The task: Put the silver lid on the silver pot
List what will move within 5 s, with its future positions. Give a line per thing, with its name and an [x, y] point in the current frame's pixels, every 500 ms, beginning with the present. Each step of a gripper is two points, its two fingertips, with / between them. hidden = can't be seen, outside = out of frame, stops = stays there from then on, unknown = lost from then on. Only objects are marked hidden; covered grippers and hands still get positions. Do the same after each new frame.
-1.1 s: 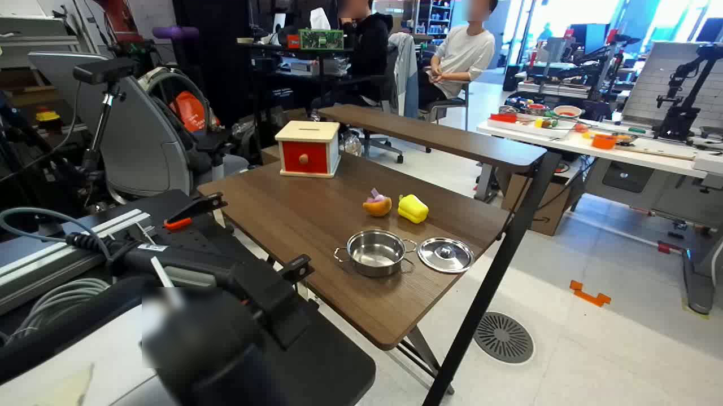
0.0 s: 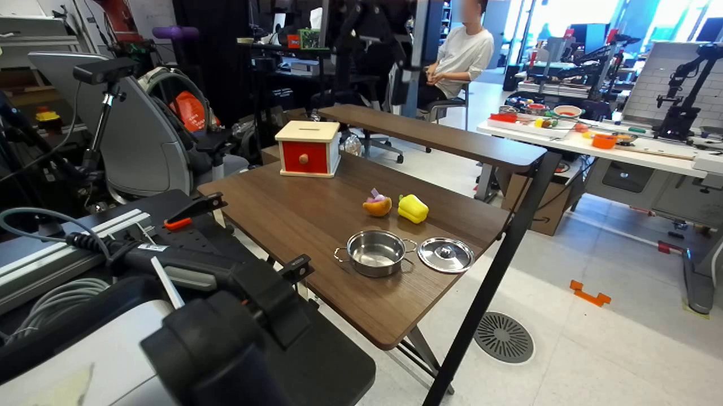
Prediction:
silver lid: [445, 255] [445, 255] [445, 255] [445, 255] [445, 255] [447, 256] [454, 257] [457, 247] [431, 227] [386, 233] [375, 242]
gripper: [398, 104]/[346, 90] [450, 162]/[399, 147] [472, 208]/[422, 189] [471, 240]/[424, 217] [472, 256]/[428, 232] [465, 263]/[432, 244] [454, 263]/[445, 257] [463, 252]/[454, 247] [432, 228]/[423, 223] [386, 237]/[377, 232] [375, 245]/[366, 240]

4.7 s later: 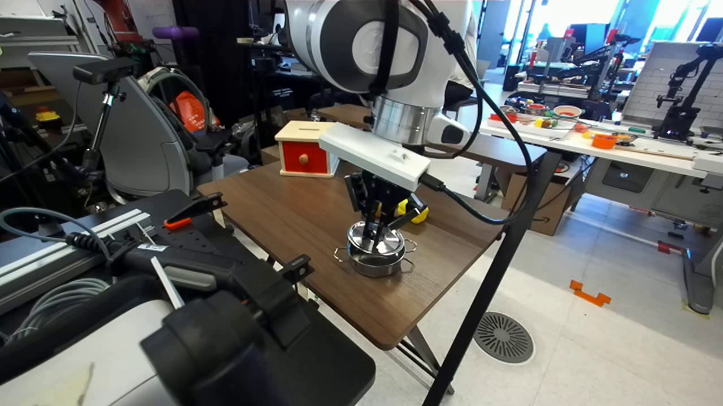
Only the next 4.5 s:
silver lid: [375, 238] [375, 245] [376, 247] [375, 250] [376, 251] [381, 251] stops
gripper: [377, 242]/[368, 237] [377, 248]/[368, 243] [379, 253]/[370, 248] [375, 252]/[365, 247] [376, 255]/[366, 251] [381, 256]/[371, 251] [388, 254]/[378, 250] [396, 259]/[374, 250] [409, 259]/[363, 241] [415, 238]/[368, 221]

